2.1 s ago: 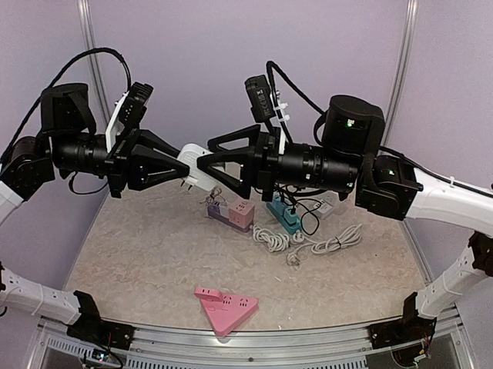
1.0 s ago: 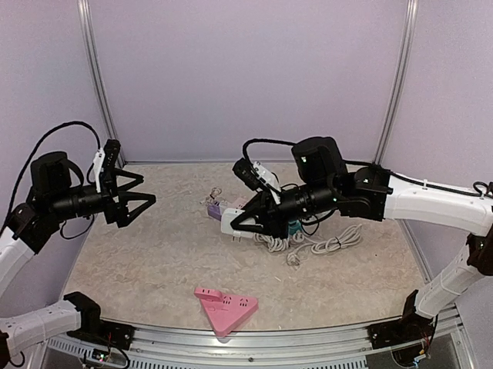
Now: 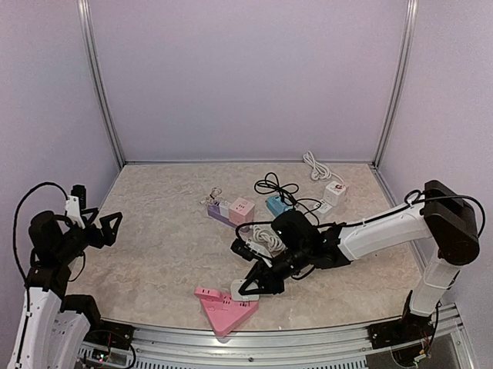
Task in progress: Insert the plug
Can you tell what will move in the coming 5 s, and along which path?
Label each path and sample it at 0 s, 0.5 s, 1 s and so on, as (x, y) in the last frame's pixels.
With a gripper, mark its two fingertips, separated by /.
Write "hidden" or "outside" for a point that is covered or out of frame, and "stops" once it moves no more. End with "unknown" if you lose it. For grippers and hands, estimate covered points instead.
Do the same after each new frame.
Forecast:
white plug adapter: (245, 291) (242, 287) (242, 289) (242, 292) (241, 297) (242, 300) (242, 301) (244, 303) (248, 307) (253, 271) (248, 247)
pink triangular power strip: (227, 312) (227, 312) (227, 312) (227, 315) (226, 320) (226, 322) (226, 322) (228, 323) stops
pink plug adapter: (208, 294) (208, 294) (208, 294) (208, 296) (207, 302) (205, 309) (205, 311) (207, 312) stops
robot's left gripper: (97, 210)/(120, 214) (95, 210)/(119, 214) (95, 210)/(119, 214) (95, 211)/(119, 214) (95, 211)/(119, 214) (97, 211)/(119, 215) (183, 235)/(181, 268) (212, 300)/(197, 331) (217, 311)/(207, 333) (224, 274)/(221, 306) (236, 241)/(240, 264)
robot's right gripper: (241, 292)/(241, 289) (237, 287)/(237, 285) (237, 290)/(238, 287) (238, 292)/(239, 290) (237, 299)/(238, 296) (235, 308)/(236, 304) (234, 307)/(235, 303) (239, 306)/(240, 302) (240, 311)/(241, 307) (250, 268)/(252, 263) (242, 250)/(245, 245)

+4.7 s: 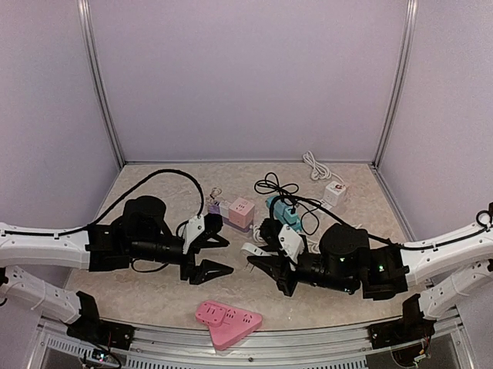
white plug adapter: (256, 252) (244, 244) (242, 245) (247, 255) (254, 269) (266, 288) (256, 299) (248, 302) (248, 304) stops
robot's left gripper: (228, 245)/(232, 272) (238, 247)/(240, 261) (239, 250)/(240, 262) (239, 256)/(237, 277) (237, 277)/(230, 307) (225, 333)/(207, 351) (225, 335)/(214, 347) stops
robot's right gripper: (250, 258)/(252, 253) (238, 248)/(241, 244) (235, 251)/(238, 245) (240, 252)/(241, 247) (253, 273)/(254, 269) (267, 296)/(268, 292) (248, 304)/(250, 300) (245, 305)/(246, 301) (244, 308)/(246, 304) (244, 311)/(245, 307) (243, 312)/(244, 308)

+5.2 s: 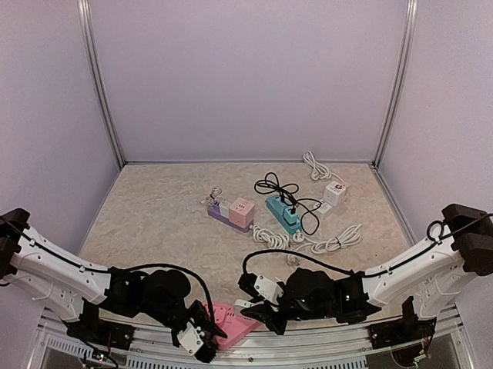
white plug adapter: (247, 307) (249, 309) (251, 308) (254, 307) (255, 307) (252, 308) (252, 312) (252, 314) (255, 316) (259, 318) (261, 317)
pink triangular power strip: (231, 325) (233, 325) (235, 324) (237, 324) (237, 324) (236, 324) (235, 325) (235, 326) (237, 326) (241, 326) (242, 325)
pink plug adapter: (213, 312) (215, 311) (218, 311) (220, 311) (220, 311) (218, 311) (219, 312) (220, 312) (224, 310) (228, 308) (229, 307)
robot's left gripper: (226, 336)/(217, 346) (226, 335)/(217, 344) (226, 334)/(218, 343) (227, 333)/(219, 343) (227, 332)/(220, 342) (225, 332)/(219, 341) (225, 333)/(219, 342) (226, 334)/(220, 343) (225, 333)/(218, 342) (228, 328)/(220, 340) (223, 324)/(210, 340)
robot's right gripper: (243, 313)/(244, 309) (246, 315)/(247, 311) (250, 310)/(252, 306) (251, 311)/(253, 307) (251, 312)/(253, 309) (248, 314)/(250, 310) (247, 316)/(249, 313) (251, 321)/(253, 317) (249, 321)/(252, 318) (253, 344)/(265, 323) (265, 325)/(278, 302)

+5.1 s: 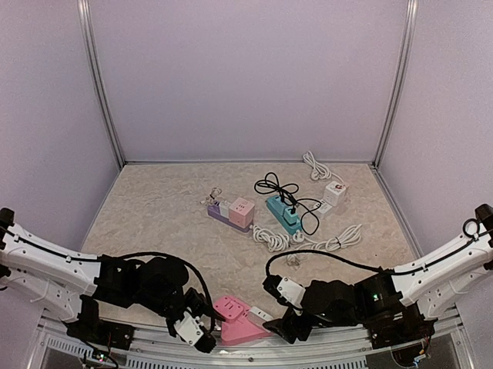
pink plug adapter: (229, 307) (229, 307) (232, 307) (233, 307) (233, 307) (234, 305) (238, 301) (239, 297) stops
robot's left gripper: (224, 319)/(210, 336) (222, 303)/(211, 318) (226, 297)/(218, 310) (233, 296)/(228, 309) (229, 301)/(217, 319) (231, 294)/(221, 310) (239, 284)/(232, 299) (244, 285)/(237, 299) (245, 283)/(239, 298) (250, 278)/(239, 302) (239, 252)/(232, 289)
robot's right gripper: (264, 325)/(278, 302) (261, 326)/(273, 307) (260, 324)/(266, 313) (259, 329)/(264, 320) (259, 330)/(264, 319) (258, 330)/(263, 318) (258, 329)/(263, 317) (260, 328)/(265, 317) (260, 329)/(266, 316) (261, 330)/(271, 307) (277, 236)/(303, 221)

